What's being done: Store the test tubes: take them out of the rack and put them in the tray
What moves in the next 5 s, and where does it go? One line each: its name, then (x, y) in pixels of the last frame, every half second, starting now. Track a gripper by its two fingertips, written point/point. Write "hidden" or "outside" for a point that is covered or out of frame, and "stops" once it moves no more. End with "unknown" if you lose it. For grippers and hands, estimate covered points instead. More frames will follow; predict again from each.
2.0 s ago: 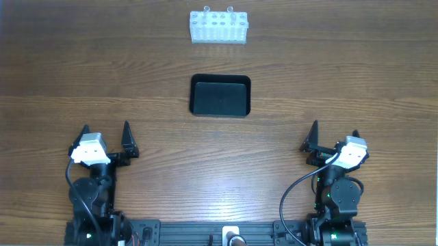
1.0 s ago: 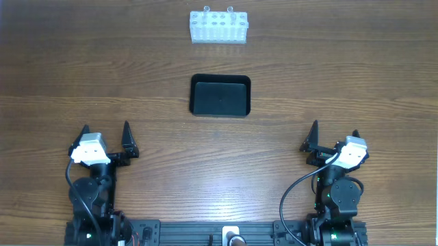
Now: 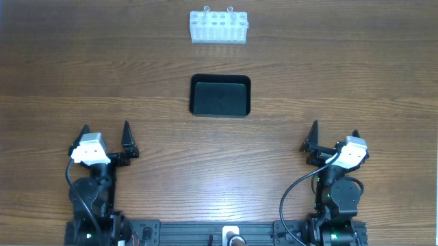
robot's left gripper: (89, 126)/(126, 123) (89, 126)/(126, 123) (89, 126)/(126, 123) (83, 83)/(126, 84) (128, 26)/(169, 32) (170, 17)/(205, 17) (185, 7)/(217, 7) (189, 6)/(219, 9) (189, 12)/(217, 14) (191, 17)/(215, 19) (197, 18)/(209, 19)

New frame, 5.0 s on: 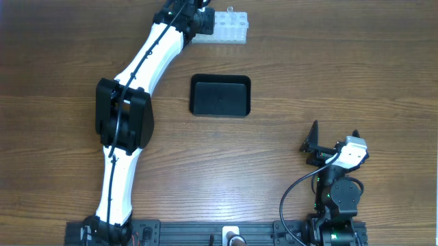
clear glass test tube: hidden hidden hidden hidden hidden hidden (203, 19) (196, 24) (196, 60) (198, 87) (201, 93)
robot's left gripper: (197, 18)/(209, 19) (201, 18)/(209, 19) (203, 17)/(211, 18) (202, 17)/(211, 18) (205, 16)/(208, 17) (204, 17)/(208, 17) (202, 12)/(205, 12) outside (193, 54)/(197, 54) (198, 72)/(202, 72) (202, 78)/(205, 78)

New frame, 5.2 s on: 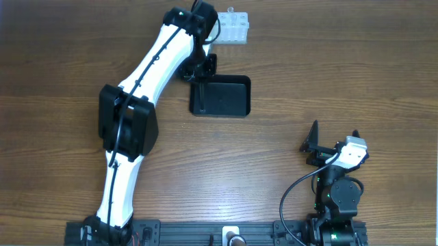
robot's left gripper: (202, 83)/(205, 83) (204, 84)/(207, 85) (198, 82)/(205, 82) (193, 13)/(217, 12) outside (192, 5)/(216, 6) (194, 11)/(216, 12) (201, 12)/(210, 13) (203, 12)/(207, 13) (204, 12)/(207, 13) outside

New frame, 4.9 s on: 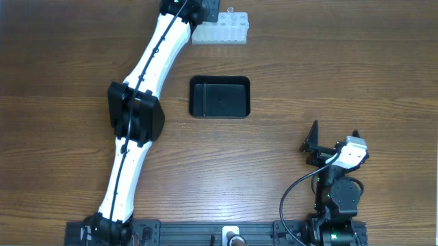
clear glass test tube: (206, 16) (200, 14) (198, 45) (204, 72) (207, 86) (213, 94) (214, 96) stops
robot's left gripper: (203, 4)/(207, 4) outside (196, 37)/(200, 36) (202, 56)/(206, 55) (207, 74)/(211, 73) (213, 83)/(217, 83) (214, 89)/(218, 88) stops

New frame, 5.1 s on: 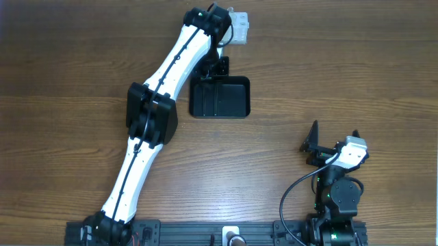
robot's left gripper: (214, 88)/(220, 87) (212, 78)/(221, 77) (186, 38)/(206, 37) (135, 47)/(176, 41) (103, 84)/(140, 76) (70, 95)/(107, 92) (82, 116)/(116, 112) (91, 127)/(125, 122) stops

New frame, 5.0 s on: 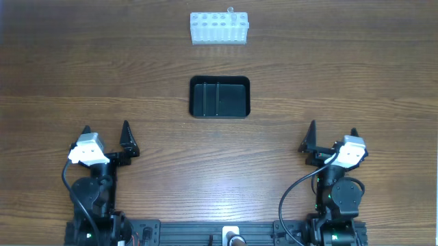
robot's right gripper: (315, 121)/(352, 127) (350, 103)/(401, 113) (348, 26)/(412, 24) (293, 9)/(340, 10) outside (229, 6)/(262, 7) (228, 14)/(257, 14) (229, 13)/(251, 12) (228, 17)/(249, 15) (229, 20)/(245, 18) (227, 20)/(242, 18)

